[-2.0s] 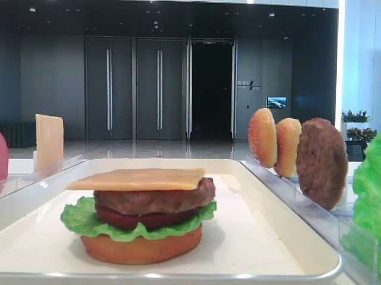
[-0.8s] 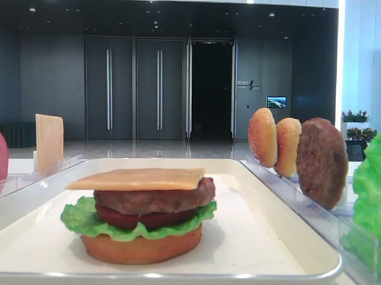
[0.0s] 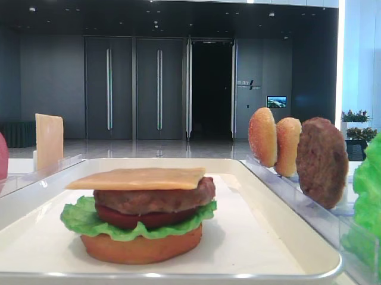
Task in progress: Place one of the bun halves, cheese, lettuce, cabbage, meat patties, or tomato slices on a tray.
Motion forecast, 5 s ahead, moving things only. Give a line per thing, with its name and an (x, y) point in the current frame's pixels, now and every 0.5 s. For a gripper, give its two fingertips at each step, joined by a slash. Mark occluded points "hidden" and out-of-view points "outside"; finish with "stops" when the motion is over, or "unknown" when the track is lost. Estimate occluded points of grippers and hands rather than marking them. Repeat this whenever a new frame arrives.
robot's right gripper: outside (357, 35)/outside (351, 59)/(380, 61) (305, 56)/(336, 61) (245, 47)/(274, 55) (244, 71)/(273, 77) (245, 94)/(275, 99) (239, 108)/(268, 113) (239, 108)/(268, 112) (238, 108)/(267, 112) (237, 116)/(265, 120)

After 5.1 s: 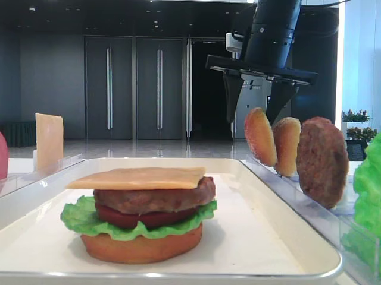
sesame top bun half: (261, 137) (261, 137) (263, 137) (260, 100) (244, 53) (247, 15) (233, 4) (205, 3) (184, 5) (156, 22) (146, 67)
robot's right gripper: (234, 125)/(263, 129) (249, 129)/(264, 129) (251, 129)/(265, 130) (243, 80)/(258, 82) (230, 34)/(245, 40) outside outside outside outside outside/(180, 3) (150, 35)/(163, 62)

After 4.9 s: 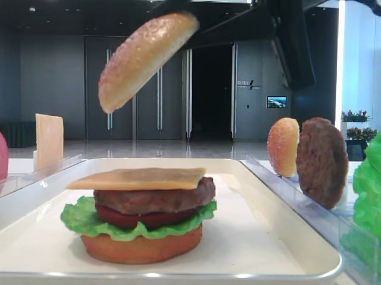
sesame top bun half: (146, 61) (144, 94) (131, 99) (132, 105) (135, 115) (130, 125) (130, 127) (138, 133) (145, 141) (151, 150) (155, 155)
robot's right gripper: (150, 25)/(164, 53) (149, 62)/(162, 87) (137, 63)/(151, 88) (138, 67)/(151, 92) (137, 84)/(151, 108) (133, 89)/(147, 113) (132, 88)/(151, 119) (135, 95)/(158, 130) (137, 94)/(171, 142) (162, 94)/(200, 137) (166, 90)/(205, 129)

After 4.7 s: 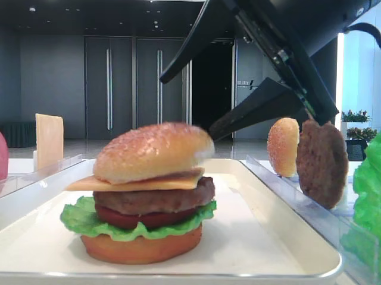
robot's right gripper: (163, 91)/(201, 133) (171, 77)/(211, 114) (199, 5)/(238, 39) (290, 5)/(327, 29) outside outside outside outside stops

